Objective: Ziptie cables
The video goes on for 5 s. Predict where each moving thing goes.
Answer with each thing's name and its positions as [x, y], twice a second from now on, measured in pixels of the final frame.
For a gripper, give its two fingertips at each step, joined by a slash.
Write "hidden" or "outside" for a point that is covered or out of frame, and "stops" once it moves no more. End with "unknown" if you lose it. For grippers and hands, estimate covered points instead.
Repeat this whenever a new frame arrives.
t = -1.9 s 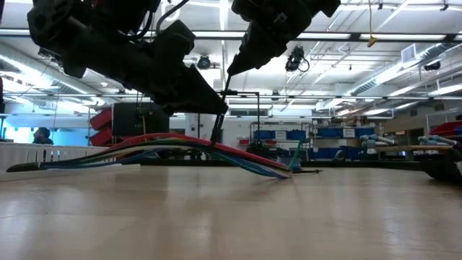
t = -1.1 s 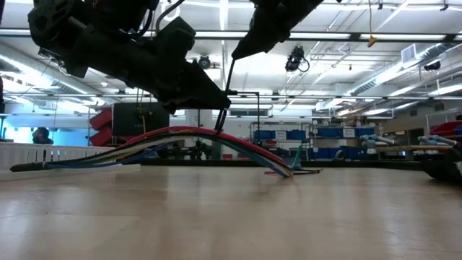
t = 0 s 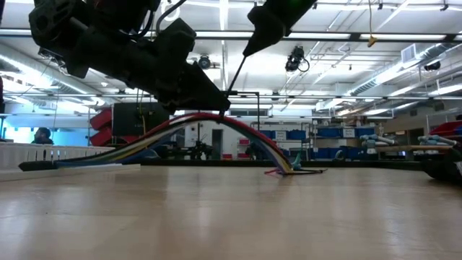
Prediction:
multicolored cable bundle: [170, 136] [172, 133] [171, 134] [168, 137] [162, 145] [157, 149] [157, 149] [157, 148] [158, 149] [159, 150] [164, 157]
black zip tie: [232, 84] [235, 79] [236, 73] [236, 66] [236, 67] [236, 69] [237, 66] [238, 64] [239, 64] [241, 66] [247, 76]
black zip tie: [308, 172] [312, 172] [314, 172] [314, 172] [317, 172] [319, 172] [319, 172] [321, 163] [329, 141] [335, 123] hidden
robot's left gripper: [229, 106]/[229, 106] [229, 106]/[230, 105] [229, 106]/[230, 105] [228, 108]/[228, 108] [217, 123]/[217, 123] [215, 127]/[215, 127] [216, 127]/[216, 127] [217, 125]/[217, 125] [218, 125]/[218, 125] [220, 126]/[220, 126] [239, 153]/[239, 153]
robot's right gripper: [245, 53]/[245, 53] [248, 55]/[248, 55] [249, 53]/[249, 53] [240, 63]/[240, 64] [304, 100]/[308, 101] [349, 141]/[350, 138] [325, 154]/[325, 151] [323, 177]/[324, 175] [330, 170]/[330, 170] [332, 98]/[332, 98] outside

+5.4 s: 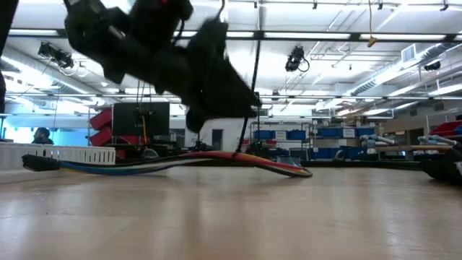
black zip tie: [253, 83] [252, 83] [249, 83] [243, 83] stops
robot's left gripper: [258, 113]/[262, 104] outside outside outside outside outside outside outside outside [116, 1]/[116, 1] [89, 26]/[89, 26]
robot's right gripper: outside outside outside outside outside outside outside outside outside [197, 28]/[201, 37] [170, 131]/[177, 138]

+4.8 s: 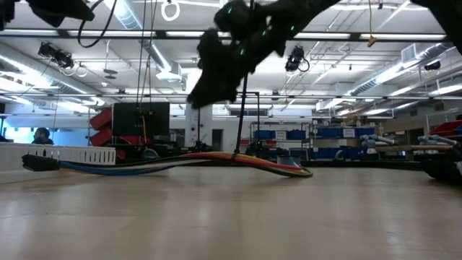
multicolored cable bundle: [167, 163] [167, 163] [173, 167] [220, 144] [260, 83] [231, 47] [231, 35] [230, 32] [224, 61] [218, 89] [211, 114]
black zip tie: [245, 83] [245, 83] [241, 87] [270, 76] [320, 31] [300, 22] [295, 5] [282, 4] [281, 29] [280, 54] [278, 73]
black zip tie: [97, 19] [97, 33] [97, 27] [100, 26] [110, 54] [128, 35] [140, 32] [149, 20] [150, 34] [151, 47] [152, 62]
robot's left gripper: [93, 16]/[93, 16] [89, 34]/[89, 34] [91, 25]/[91, 25] [96, 24]/[96, 24] [108, 67]/[108, 67] [128, 32]/[128, 32] [141, 27]/[141, 27] [151, 12]/[151, 12] [153, 4]/[153, 4] [153, 36]/[153, 35] [151, 48]/[151, 48]
robot's right gripper: [185, 103]/[189, 110] [165, 149]/[174, 157] [192, 174]/[196, 173] [224, 134]/[224, 134] [248, 57]/[249, 58] [224, 22]/[224, 23] outside outside [224, 28]/[224, 28] [194, 95]/[194, 96] [198, 119]/[199, 120]

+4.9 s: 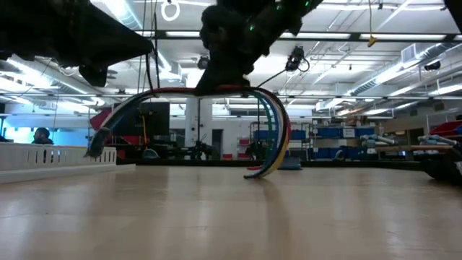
multicolored cable bundle: [213, 112] [202, 122] [190, 133] [179, 143] stops
black zip tie: [280, 74] [270, 72] [260, 71] [250, 70] stops
black zip tie: [152, 58] [151, 80] [149, 103] [148, 126] [148, 126] [148, 126] [148, 126] [148, 126] [149, 126] [149, 132] [144, 121]
robot's left gripper: [150, 45]/[150, 45] [150, 96]/[150, 96] [152, 117]/[152, 117] [151, 123]/[151, 123] [151, 123]/[151, 123] [151, 123]/[151, 123] [151, 123]/[151, 123] [150, 124]/[150, 124] [150, 120]/[149, 114] [138, 97]/[135, 92] [151, 98]/[150, 95]
robot's right gripper: [197, 100]/[197, 101] [189, 139]/[189, 140] [184, 128]/[190, 140] [148, 72]/[155, 96] [151, 84]/[160, 101] [147, 80]/[157, 96] [151, 85]/[154, 91] [156, 95]/[156, 95] [158, 98]/[158, 98] [156, 96]/[156, 96] [150, 84]/[150, 84]

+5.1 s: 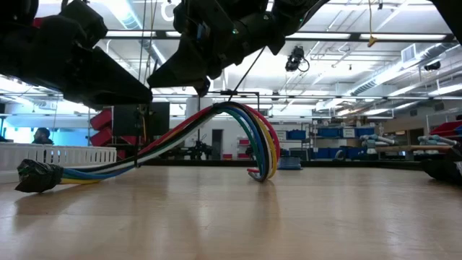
multicolored cable bundle: [178, 143] [178, 143] [176, 143] [177, 143] [178, 142] [144, 149] stops
black zip tie: [249, 70] [249, 70] [249, 70] [248, 70] [245, 70] [224, 72] [223, 81] [225, 87] stops
black zip tie: [143, 119] [143, 119] [144, 119] [142, 121] [144, 112] [157, 108] [159, 120] [143, 136] [132, 135] [121, 134] [112, 132]
robot's left gripper: [152, 98]/[151, 95] [155, 99]/[155, 97] [154, 100]/[154, 99] [151, 111]/[151, 110] [150, 111]/[151, 111] [148, 115]/[147, 115] [143, 115]/[140, 111] [123, 116]/[119, 114] [127, 112]/[126, 110] stops
robot's right gripper: [149, 82]/[149, 82] [148, 81]/[148, 81] [145, 78]/[145, 78] [143, 75]/[143, 75] [149, 58]/[149, 58] [158, 61]/[158, 61] [161, 76]/[161, 76] [139, 102]/[139, 102] [128, 101]/[128, 101] [120, 85]/[120, 85] [121, 89]/[121, 89]

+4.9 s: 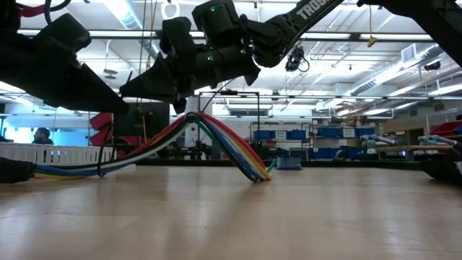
multicolored cable bundle: [145, 152] [145, 152] [145, 151] [144, 145] [146, 134] [147, 132] [147, 132] [152, 124] [173, 57] [118, 48] [43, 54]
black zip tie: [225, 84] [225, 84] [224, 83] [222, 78] [220, 67] [221, 68] [221, 69] [238, 55] [235, 54] [137, 62] [16, 72]
black zip tie: [112, 133] [114, 130] [116, 125] [121, 110] [130, 87] [135, 89] [140, 84] [132, 65] hidden hidden hidden
robot's left gripper: [127, 110]/[128, 109] [126, 112]/[126, 112] [123, 119]/[123, 119] [122, 120]/[122, 120] [123, 119]/[123, 119] [123, 120]/[123, 120] [122, 120]/[123, 120] [130, 102]/[130, 102] outside outside outside
robot's right gripper: [122, 90]/[122, 90] [121, 87]/[121, 87] [127, 73]/[127, 73] [136, 51]/[136, 51] [151, 30]/[151, 30] [165, 39]/[165, 39] [170, 38]/[170, 38] [197, 2]/[197, 4] [241, 9]/[241, 13] [239, 51]/[238, 53] [173, 102]/[173, 104]

